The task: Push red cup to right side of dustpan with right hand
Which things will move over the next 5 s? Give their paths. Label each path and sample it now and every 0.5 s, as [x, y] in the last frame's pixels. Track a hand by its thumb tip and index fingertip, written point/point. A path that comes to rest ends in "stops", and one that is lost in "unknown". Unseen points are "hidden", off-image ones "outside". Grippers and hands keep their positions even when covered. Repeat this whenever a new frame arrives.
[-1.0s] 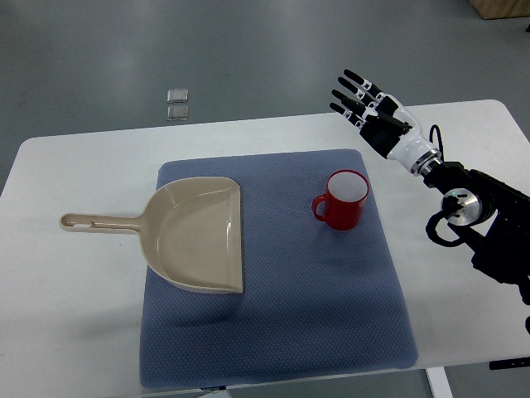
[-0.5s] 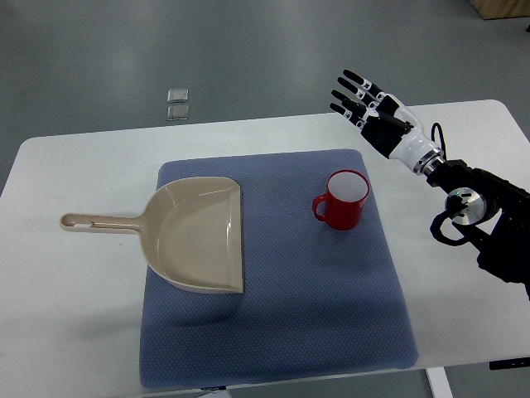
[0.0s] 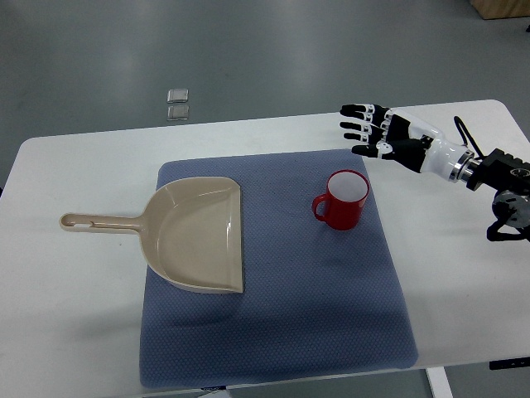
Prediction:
red cup: [344, 200] [344, 200] [344, 200] [344, 200] [343, 200] [338, 203] [329, 204] [319, 205] [288, 213] [268, 222] [263, 225]
right robot hand: [353, 150]/[342, 109] [396, 182]/[381, 141] [381, 195]/[371, 153] [367, 206]/[361, 164] [352, 212]/[349, 168] [337, 216]/[334, 172] [321, 215]/[321, 171] [305, 213]/[307, 170] [274, 213]/[275, 169] [253, 215]/[254, 170] [249, 217]/[249, 171]

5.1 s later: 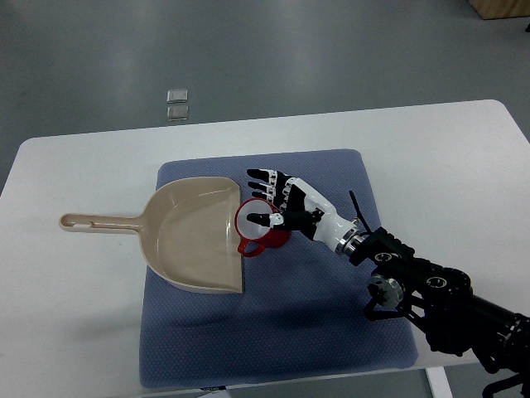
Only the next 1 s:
red cup: [262, 226] [259, 227] [276, 214]
right robot hand: [248, 217]/[248, 172] [245, 216]/[245, 171] [259, 197]/[259, 152]

